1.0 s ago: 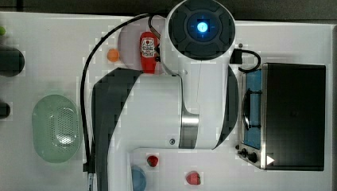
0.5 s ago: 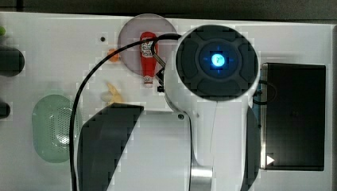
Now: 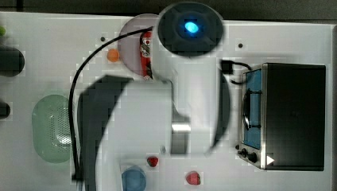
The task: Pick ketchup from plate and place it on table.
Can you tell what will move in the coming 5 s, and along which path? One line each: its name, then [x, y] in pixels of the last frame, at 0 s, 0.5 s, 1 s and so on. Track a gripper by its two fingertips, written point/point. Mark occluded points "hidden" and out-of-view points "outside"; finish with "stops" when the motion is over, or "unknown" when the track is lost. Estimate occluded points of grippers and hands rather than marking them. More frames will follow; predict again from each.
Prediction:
red ketchup bottle: [148, 57] hidden hidden hidden hidden hidden hidden hidden hidden [185, 90] hidden
gripper: [186, 102]/[160, 79] [172, 89]/[148, 76] [163, 75]/[140, 68] [162, 67]/[140, 64] [163, 59]/[142, 57] [161, 55]/[143, 54] [159, 51]/[144, 50] [160, 49]/[144, 47] [177, 49]/[157, 44] [195, 85]/[177, 79] [187, 119]/[172, 114]

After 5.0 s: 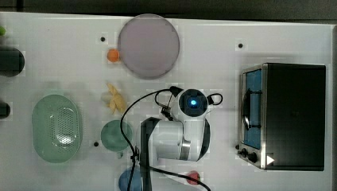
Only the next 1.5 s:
gripper: [187, 121]/[172, 115] [185, 120]/[168, 114] [190, 117]/[168, 108] [192, 97]/[169, 76]

